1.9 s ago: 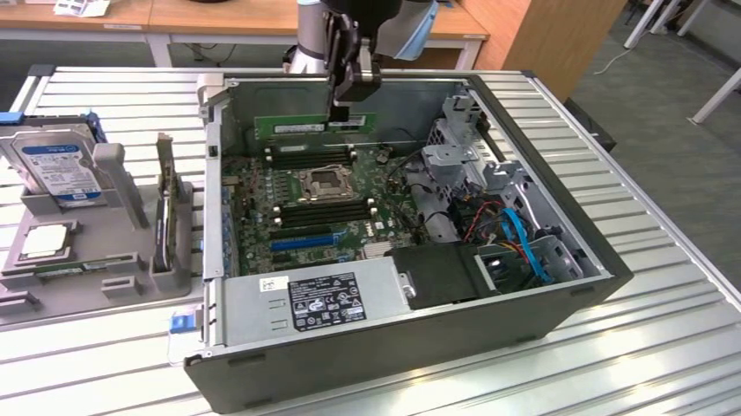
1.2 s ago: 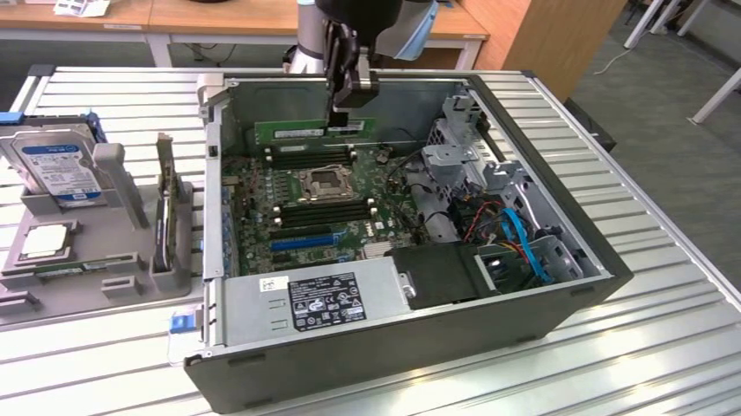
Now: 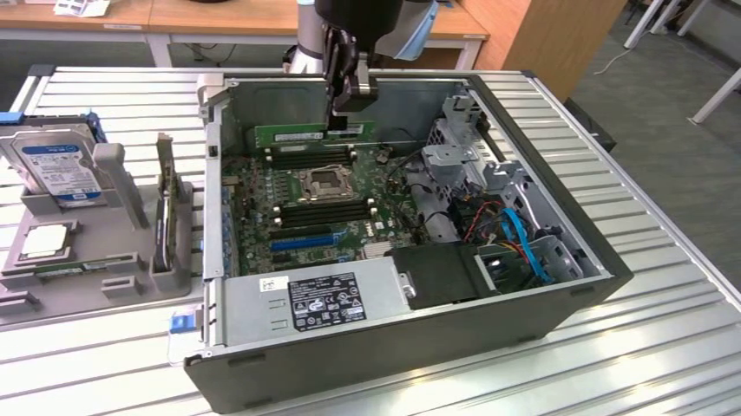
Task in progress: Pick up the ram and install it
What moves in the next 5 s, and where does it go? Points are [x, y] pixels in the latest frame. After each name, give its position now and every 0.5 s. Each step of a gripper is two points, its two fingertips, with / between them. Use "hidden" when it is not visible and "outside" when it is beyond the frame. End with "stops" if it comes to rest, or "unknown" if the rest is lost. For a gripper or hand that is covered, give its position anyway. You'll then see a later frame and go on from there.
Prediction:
green RAM stick: [315, 135] [315, 135] [317, 135] [323, 135] [329, 135] [333, 135] [333, 136] [333, 141] [333, 146] [333, 151] [332, 156]
black robot gripper: [337, 129]/[337, 125] [337, 129]/[337, 125] [339, 129]/[339, 125] [345, 129]/[345, 125] [351, 129]/[351, 125] [356, 130]/[355, 125] [356, 130]/[355, 126] [356, 135]/[355, 130] [355, 141]/[354, 136] [354, 146]/[353, 141] [353, 152]/[352, 147]

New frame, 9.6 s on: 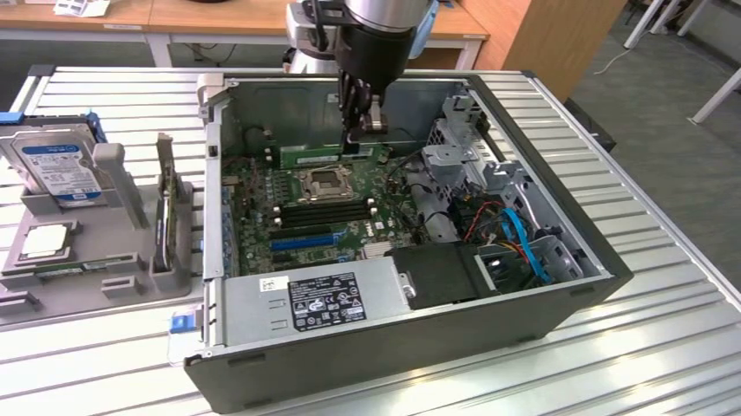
green RAM stick: [333, 158] [333, 160] [333, 162] [333, 163] [333, 166] [333, 168] [333, 171] stops
black robot gripper: [350, 154]/[350, 149] [350, 155]/[350, 151] [350, 157]/[350, 152] [350, 159]/[350, 154] [349, 161]/[349, 156] [349, 164]/[349, 159] [349, 166]/[349, 162] stops

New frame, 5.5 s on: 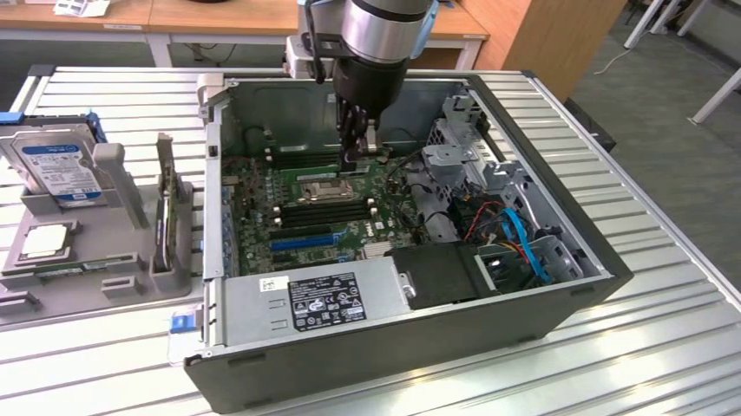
green RAM stick: [333, 176] [333, 177] [333, 178] [333, 178] [333, 181] [333, 183] [333, 185] [333, 188] [333, 190] stops
black robot gripper: [348, 171]/[348, 166] [348, 173]/[348, 168] [348, 174]/[348, 169] [348, 174]/[348, 170] [348, 177]/[348, 173] [348, 180]/[348, 175] [347, 182]/[347, 177] [347, 184]/[347, 180] [347, 186]/[347, 181] stops

